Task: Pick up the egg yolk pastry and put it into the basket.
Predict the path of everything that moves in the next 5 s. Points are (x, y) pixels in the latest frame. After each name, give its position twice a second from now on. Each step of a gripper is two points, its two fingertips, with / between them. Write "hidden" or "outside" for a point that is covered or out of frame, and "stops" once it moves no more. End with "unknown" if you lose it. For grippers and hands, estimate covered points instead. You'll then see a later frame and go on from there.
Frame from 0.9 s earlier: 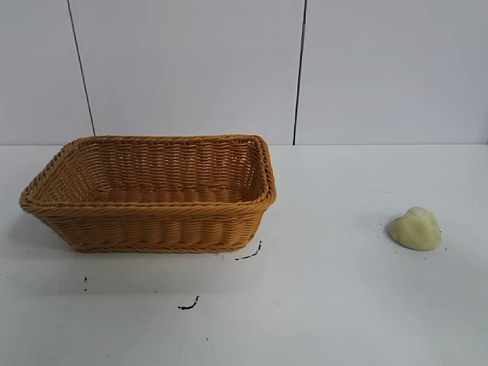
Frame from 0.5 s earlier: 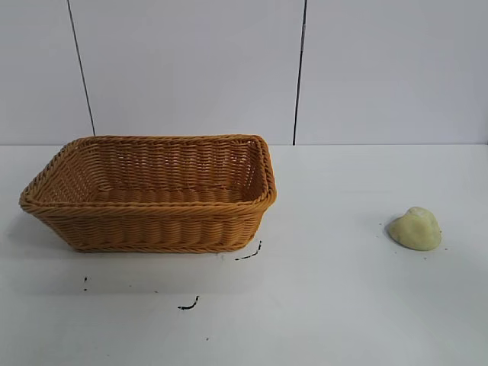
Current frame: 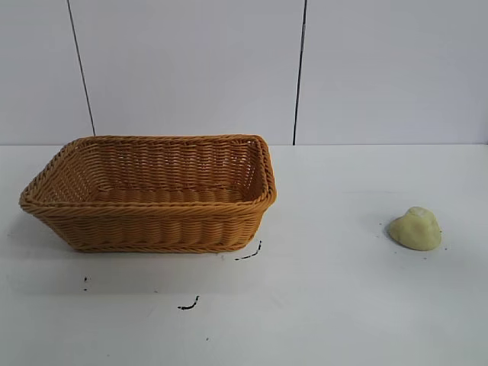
pale yellow egg yolk pastry: (415, 229) (415, 229) (415, 229) (415, 229) (416, 229) (416, 229) (422, 209) (432, 154) (420, 81) (318, 83) (213, 116)
robot's right gripper: outside outside (449, 119)/outside (407, 169)/(449, 171) (398, 215)/(437, 215) (395, 227)/(433, 227) (410, 225)/(421, 225) (426, 145)/(437, 144) (411, 79)/(422, 79) (310, 80)/(320, 79) (201, 113)/(211, 111)

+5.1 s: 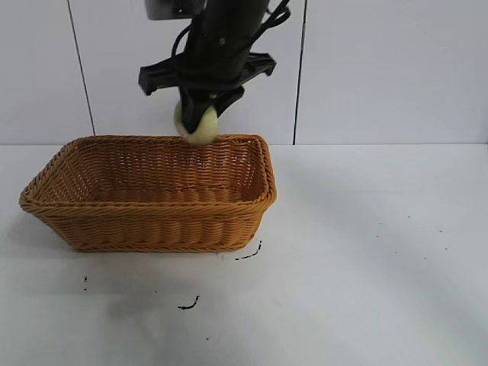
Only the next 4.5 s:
pale yellow egg yolk pastry: (196, 122) (181, 176) (176, 192) stops
robot's right gripper: (188, 123)/(198, 121) (171, 191)/(184, 186) (155, 153)/(188, 144) (213, 96)/(245, 92) (341, 90)/(373, 88) (387, 68)/(421, 67) (406, 47)/(445, 50) outside outside outside

